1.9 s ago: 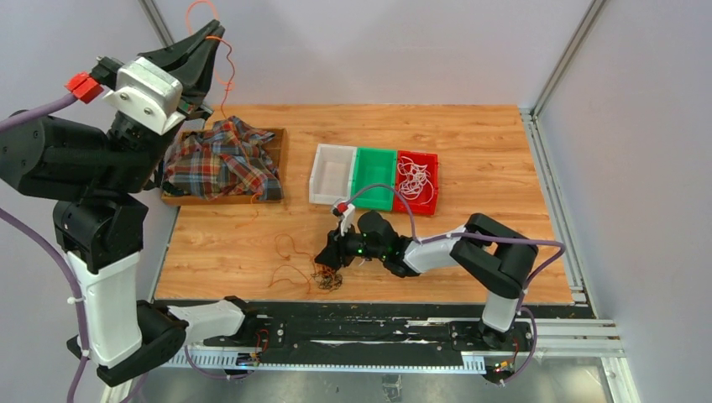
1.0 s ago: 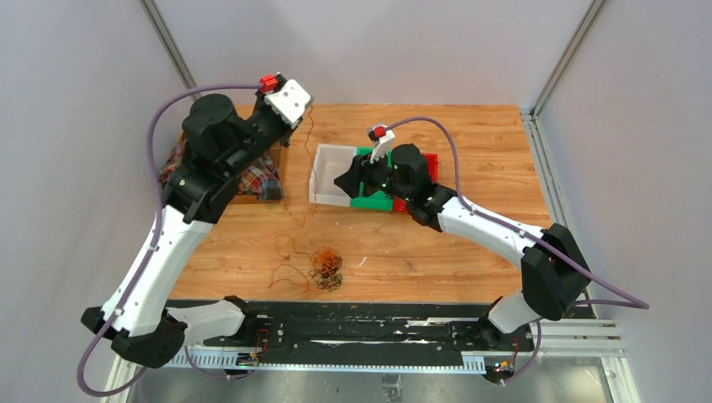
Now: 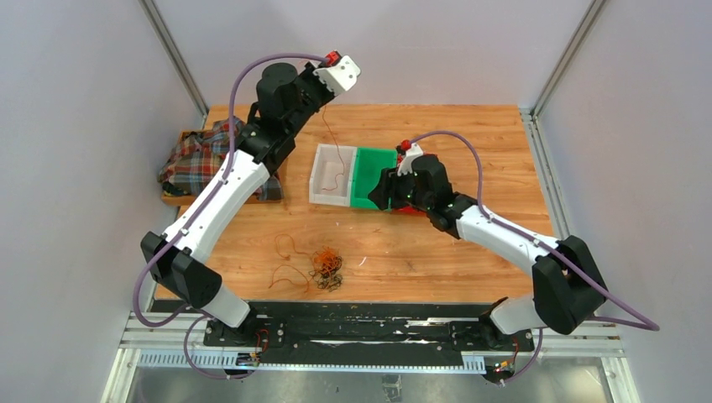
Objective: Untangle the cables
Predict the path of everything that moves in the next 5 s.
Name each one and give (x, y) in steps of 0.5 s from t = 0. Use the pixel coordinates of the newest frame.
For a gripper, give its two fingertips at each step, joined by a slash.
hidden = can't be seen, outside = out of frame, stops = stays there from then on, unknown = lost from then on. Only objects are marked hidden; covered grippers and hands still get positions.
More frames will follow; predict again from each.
orange cable: (301, 264) (301, 264) (301, 264) (301, 264) (301, 264) (301, 264) (301, 264) (302, 264) (304, 264) (303, 254) (326, 249)
orange cable: (326, 265) (326, 265) (326, 265) (326, 265) (326, 265) (326, 265) (326, 265) (326, 265) (328, 261) (326, 245) (364, 235)
black and orange cable tangle: (327, 273) (327, 273) (327, 273) (327, 273) (327, 273) (327, 273) (327, 273) (327, 272) (328, 269) (343, 254) (377, 242)
robot's left gripper: (324, 69)/(324, 69) (331, 109)/(331, 109) (349, 149)/(349, 149) (341, 151)/(351, 162) (331, 156)/(343, 181) (303, 237)/(303, 259) (302, 239)/(301, 258) (317, 231)/(313, 254) (323, 248)/(322, 257) (313, 230)/(313, 230) (292, 213)/(292, 213)
robot's right gripper: (369, 195)/(383, 192) (378, 190)/(393, 187) (391, 192)/(406, 191) (394, 194)/(409, 194) (394, 195)/(409, 194) (391, 200)/(406, 198) (385, 219)/(399, 215) (341, 279)/(352, 270) (335, 275)/(336, 274) (363, 252)/(363, 251) (409, 224)/(410, 224)

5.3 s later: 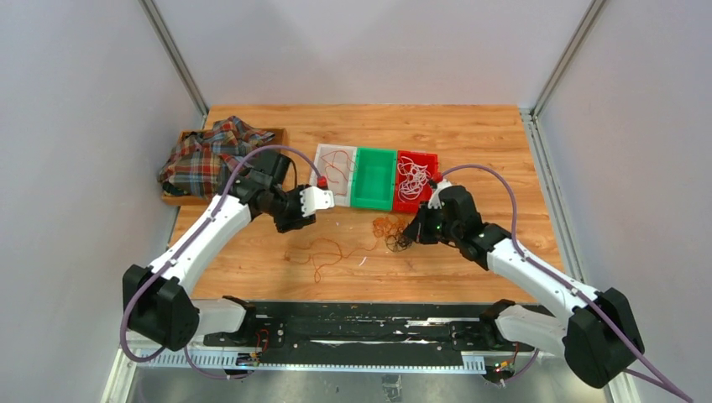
orange cable: (339, 247) (339, 247) (334, 245) (309, 232) (290, 220) (280, 215) (283, 214) (289, 212) (288, 209) (285, 200) (285, 195)
orange cable: (386, 230) (387, 232) (383, 234) (358, 233) (364, 229) (352, 231) (331, 230) (321, 225) (323, 224) (329, 233) (335, 230)
black and orange cable tangle: (395, 236) (398, 238) (398, 241) (388, 243) (401, 237) (375, 232) (345, 232) (331, 230) (333, 231) (330, 237) (338, 233)
robot's left gripper: (301, 213)/(303, 228) (348, 234)/(344, 259) (356, 244)/(356, 244) (284, 204)/(284, 204) (257, 195)/(257, 195) (242, 176)/(242, 176) (286, 185)/(286, 185) (283, 171)/(283, 171) (280, 169)/(280, 169) (255, 134)/(255, 134) (237, 118)/(237, 118)
robot's right gripper: (404, 232)/(405, 232) (404, 242)/(404, 242) (412, 243)/(412, 243) (421, 241)/(422, 241) (437, 238)/(437, 238) (445, 238)/(446, 238) (384, 235)/(399, 228) (322, 237)/(333, 224) (307, 215)/(309, 213) (344, 215)/(345, 215) (420, 207)/(420, 207)

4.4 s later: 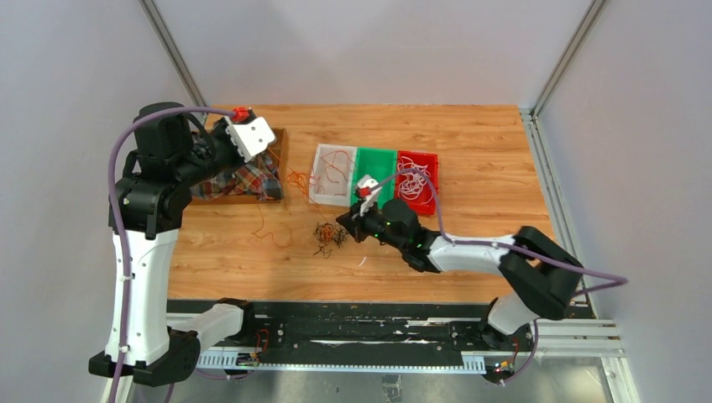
orange cable: (285, 200) (285, 195) (285, 190) (286, 185) (284, 187) (291, 183) (272, 158) (256, 149) (299, 198) (299, 208) (298, 209)
orange cable: (328, 234) (335, 231) (341, 228) (327, 226) (320, 226) (321, 227) (338, 232) (354, 237) stops
black and orange cable tangle: (329, 237) (337, 233) (345, 229) (329, 227) (323, 227) (324, 228) (339, 233) (353, 237) stops
robot's left gripper: (258, 139)/(258, 139) (238, 118)/(238, 118) (253, 121)/(253, 121) (264, 127)/(264, 127) (265, 128)/(265, 128) (260, 126)/(260, 126) (228, 91)/(228, 91) (221, 78)/(221, 78) (275, 142)/(275, 142) (283, 158)/(283, 158) (284, 159)/(284, 159)
robot's right gripper: (337, 218)/(337, 218) (412, 206)/(413, 206) (404, 210)/(410, 210) (329, 200)/(340, 184) (289, 198)/(297, 179) (306, 192)/(307, 192) (364, 206)/(364, 205) (386, 221)/(391, 219) (341, 181)/(357, 157) (312, 193)/(314, 166) (292, 207)/(288, 190)

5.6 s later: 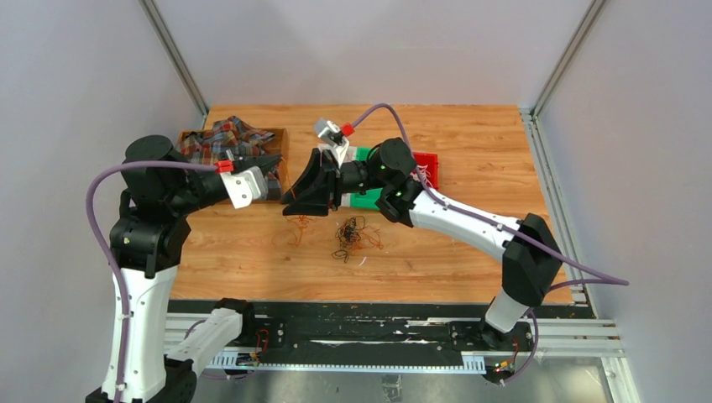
orange cable: (297, 216) (293, 208) (295, 156) (304, 104) (337, 101) (335, 128) (337, 155) (335, 168) (342, 162) (343, 160) (334, 174)
orange cable: (354, 237) (354, 237) (343, 250) (336, 260) stops
robot's left gripper: (283, 157)/(283, 157) (277, 132)/(277, 132) (257, 90)/(257, 90) (284, 76)/(284, 76) (319, 64)/(319, 64) (325, 65)/(325, 65) (325, 106)/(325, 106) (334, 144)/(334, 144) (353, 131)/(353, 131) (354, 142)/(354, 142) (328, 150)/(328, 150)
robot's right gripper: (282, 211)/(279, 203) (286, 225)/(285, 222) (298, 246)/(299, 243) (298, 213)/(303, 206) (318, 174)/(323, 171) (343, 183)/(354, 180) (374, 179)/(387, 177) (386, 184)/(398, 183) (393, 189)/(405, 188) (395, 194)/(406, 194) (396, 197)/(408, 197)

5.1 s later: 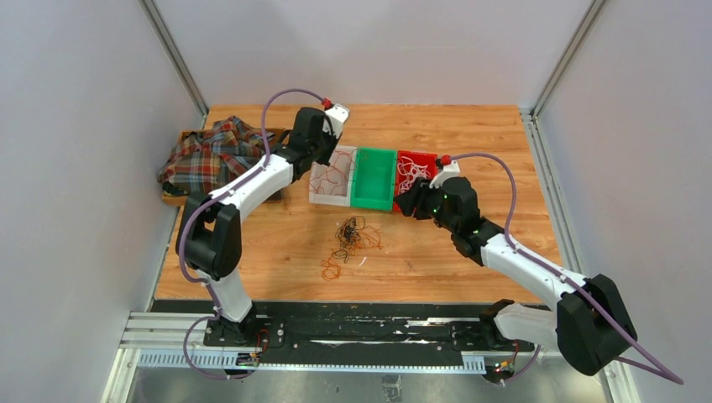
orange cable: (336, 260) (336, 260) (336, 260) (336, 260) (336, 260) (336, 260) (335, 260) (332, 260) (330, 259) (326, 259) (321, 247)
robot's left gripper: (328, 149)/(328, 149) (333, 159)/(333, 159) (336, 170)/(336, 170) (328, 169)/(339, 180) (317, 152)/(336, 176) (320, 236)/(318, 264) (329, 248)/(325, 270) (317, 254)/(317, 254) (323, 250)/(319, 267) (323, 260)/(323, 260) (317, 244)/(317, 244)
robot's right gripper: (396, 197)/(408, 197) (398, 199)/(409, 199) (401, 200)/(412, 200) (402, 199)/(415, 197) (382, 201)/(396, 196) (400, 200)/(415, 197) (409, 199)/(422, 197) (413, 197)/(425, 196) stops

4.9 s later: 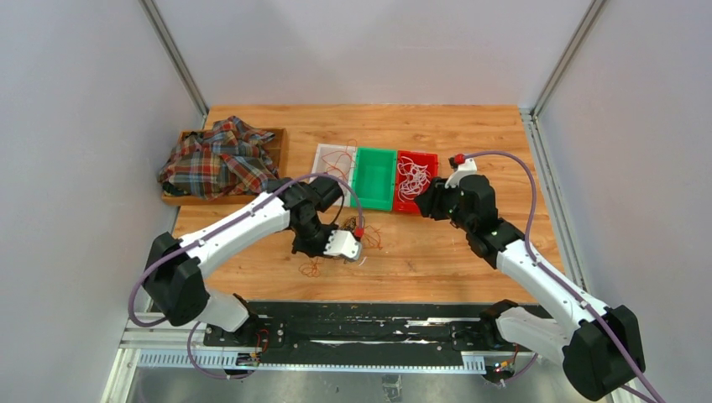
orange cable: (318, 259) (327, 218) (336, 204) (333, 198) (336, 178) stops
robot's left gripper: (314, 257)/(314, 257) (323, 195)/(323, 195) (337, 187)/(337, 187) (338, 183)/(338, 183) (338, 137)/(338, 137) (341, 143)/(341, 143) (327, 142)/(327, 142) (328, 154)/(329, 157) (327, 146)/(339, 172) (328, 167)/(341, 194) (305, 171)/(323, 198)
robot's right gripper: (416, 198)/(428, 197) (418, 197)/(429, 196) (369, 207)/(382, 197) (323, 220)/(330, 211) (339, 243)/(348, 237) (354, 219)/(369, 212) (386, 213)/(404, 211) (392, 218)/(411, 216) (391, 212)/(413, 212) (382, 246)/(395, 245) (387, 240)/(387, 240)

